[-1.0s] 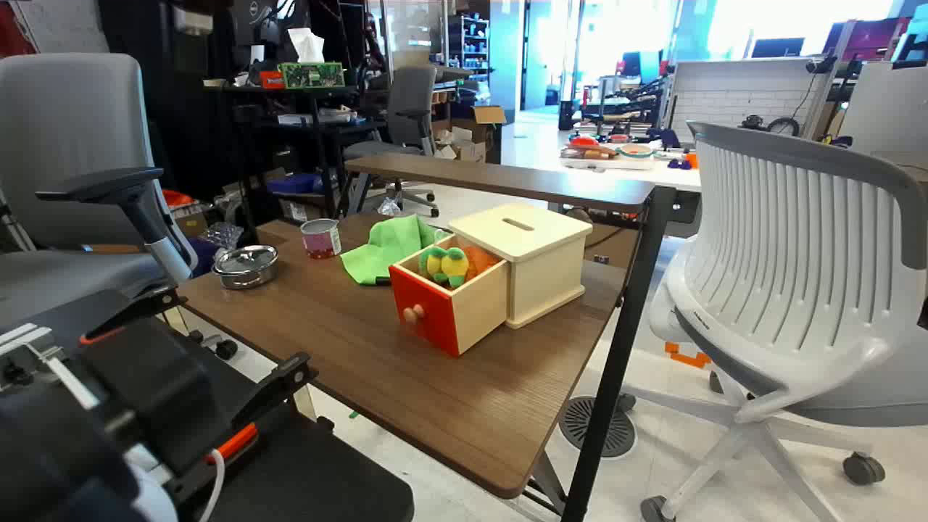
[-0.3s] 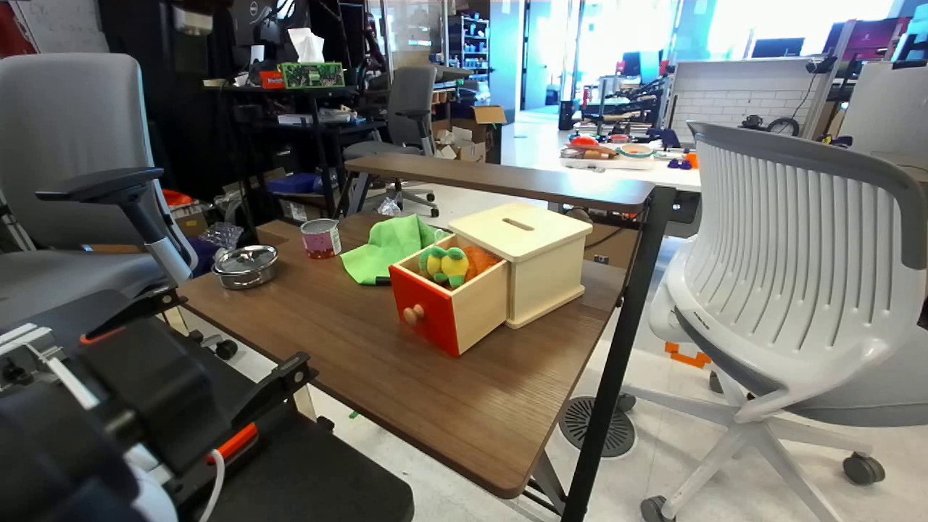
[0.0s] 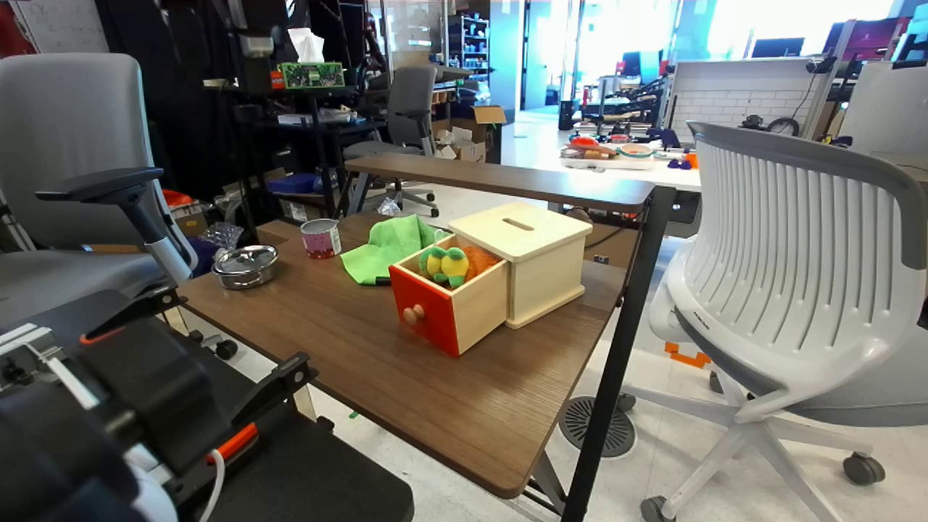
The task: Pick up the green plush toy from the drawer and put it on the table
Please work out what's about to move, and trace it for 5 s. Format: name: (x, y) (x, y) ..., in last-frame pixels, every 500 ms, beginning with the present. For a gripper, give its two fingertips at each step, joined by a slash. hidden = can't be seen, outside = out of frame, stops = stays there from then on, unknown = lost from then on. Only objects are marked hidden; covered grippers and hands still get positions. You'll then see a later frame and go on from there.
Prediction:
green and yellow plush toy: (445, 268) (445, 268) (445, 268) (445, 268) (445, 268) (445, 268) (445, 268) (445, 273) (439, 262) (409, 223) (353, 215)
gripper: (256, 93)/(198, 69) (327, 141)/(281, 122) (375, 179)/(336, 159) (409, 198)/(373, 178) (439, 231)/(402, 208) (460, 261)/(423, 235) (470, 277)/(437, 251) (458, 272)/(443, 261) (449, 264)/(446, 262) (416, 208)/(413, 207) (356, 203)/(353, 201)

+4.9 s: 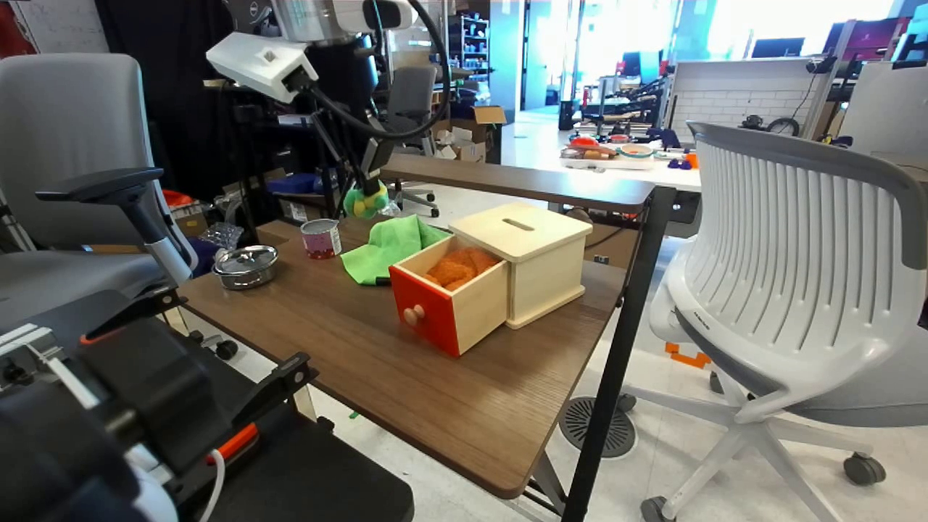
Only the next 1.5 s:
green and yellow plush toy: (365, 200) (318, 257) (316, 304) (319, 307)
gripper: (372, 193)/(369, 191) (323, 250)/(319, 248) (321, 297)/(318, 296) (340, 302)/(320, 293)

